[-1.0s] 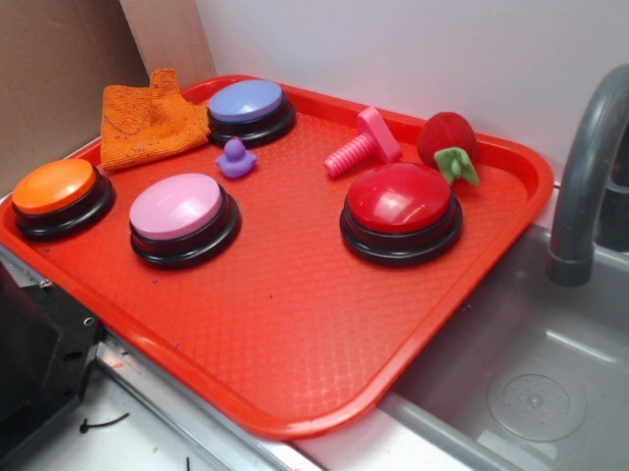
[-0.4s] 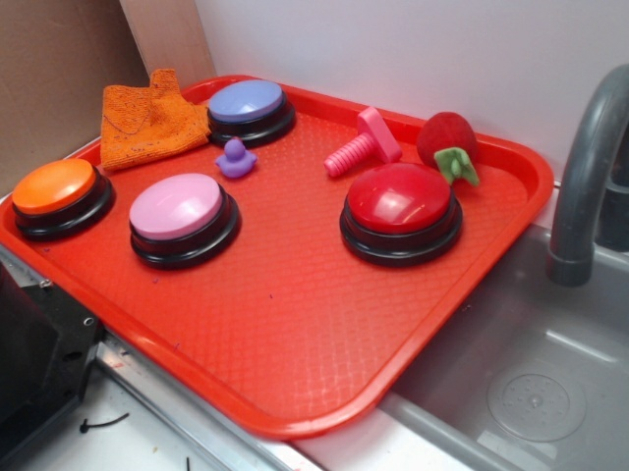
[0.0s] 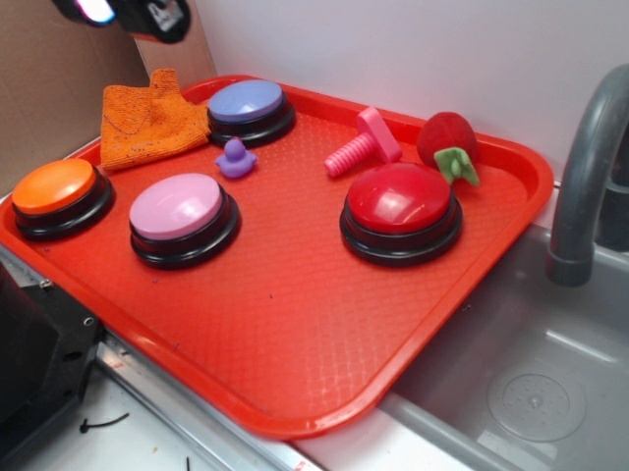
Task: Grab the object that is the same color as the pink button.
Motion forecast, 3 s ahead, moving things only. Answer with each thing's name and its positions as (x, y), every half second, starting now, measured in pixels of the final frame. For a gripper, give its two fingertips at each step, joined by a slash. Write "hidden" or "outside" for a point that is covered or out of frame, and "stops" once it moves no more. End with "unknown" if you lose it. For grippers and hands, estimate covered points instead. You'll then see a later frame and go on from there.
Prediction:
pink toy bolt: (365, 144) (365, 144) (365, 144) (363, 144) (358, 140) (298, 50) hidden
robot's right gripper: (118, 21)/(174, 31) (231, 76)/(291, 84) (300, 121)/(360, 135) (333, 153)/(384, 172) (341, 157)/(369, 169) (278, 82)/(310, 89) outside

